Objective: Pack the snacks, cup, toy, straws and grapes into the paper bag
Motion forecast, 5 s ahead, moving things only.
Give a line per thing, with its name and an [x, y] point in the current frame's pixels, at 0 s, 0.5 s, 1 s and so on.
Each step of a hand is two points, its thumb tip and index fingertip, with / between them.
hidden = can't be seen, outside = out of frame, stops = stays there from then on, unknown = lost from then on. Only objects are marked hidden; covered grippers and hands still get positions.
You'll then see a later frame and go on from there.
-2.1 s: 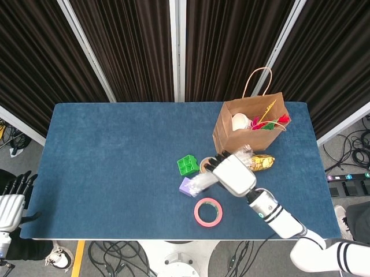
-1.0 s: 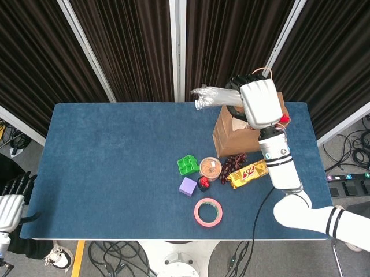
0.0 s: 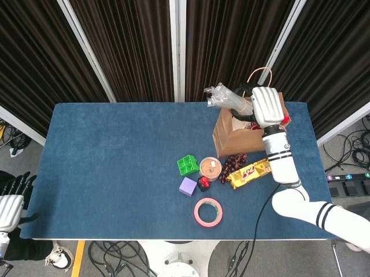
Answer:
clear plastic pack of straws: [232, 102] [235, 108] [236, 111] stops
right robot hand: [232, 111]/[237, 91] [237, 113]/[241, 85] [233, 116]/[236, 81] [214, 139]/[207, 106] [229, 169]/[216, 142] [256, 180]/[243, 156] [261, 184]/[248, 162] [259, 183]/[248, 161] [257, 182]/[248, 160] stops

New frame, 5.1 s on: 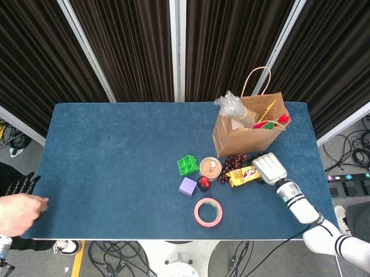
clear plastic pack of straws: [236, 111] [236, 111] [236, 111] [236, 111] [236, 111] [236, 114] [234, 120] [235, 114] [238, 122] stops
gold snack packet: [250, 174] [231, 163] [210, 141] [251, 90] [279, 88] [266, 97] [256, 99] [250, 109] [251, 114] stops
right robot hand: [256, 179]/[247, 161] [238, 169]/[228, 149] [219, 148]/[209, 125] [256, 104]/[254, 74] [278, 101]/[287, 73] [265, 109]/[271, 85] [255, 111]/[260, 88] [255, 115]/[260, 78] [247, 112]/[253, 72] [214, 146]/[208, 106] [234, 186]/[216, 163]
human hand on the left: outside outside outside [20, 200]/[24, 190] [39, 119]/[49, 121] [40, 113]/[46, 108] outside [35, 133]/[49, 133] outside [9, 155]/[8, 151] outside
human hand on the right: [48, 200]/[46, 207] [25, 197]/[23, 205] [10, 199]/[10, 207] [9, 208]/[10, 216] [12, 209]/[10, 218] [3, 209]/[1, 219] outside [16, 215]/[18, 227] outside outside outside

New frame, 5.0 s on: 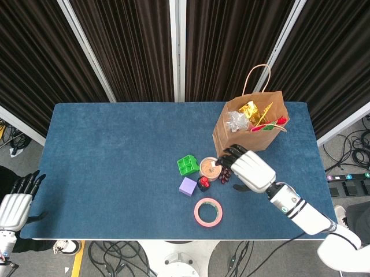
bunch of dark red grapes: [232, 167] [232, 167] [232, 167] [232, 167] [231, 168] [238, 175] [242, 173] [230, 169] [212, 144] [240, 103] [262, 96]
right robot hand: [234, 186]/[216, 163] [256, 186]/[238, 163] [252, 185]/[236, 163] [241, 182]/[225, 160] [240, 180]/[225, 160] [241, 178]/[232, 163] [247, 175]/[239, 160] [236, 172]/[225, 155] [219, 148]/[207, 129] [248, 110]/[242, 86] [269, 102]/[267, 81]

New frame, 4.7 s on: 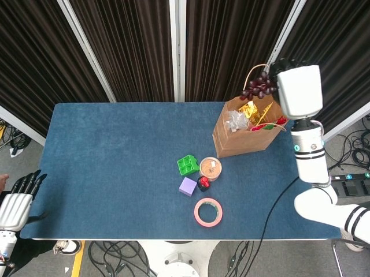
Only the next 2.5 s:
bunch of dark red grapes: [264, 86] [261, 103] [260, 117] stops
right robot hand: [272, 95]/[270, 68] [268, 106]/[266, 84] [267, 108]/[269, 81] [256, 104]/[262, 70] [233, 139]/[230, 110] [264, 190]/[258, 163]

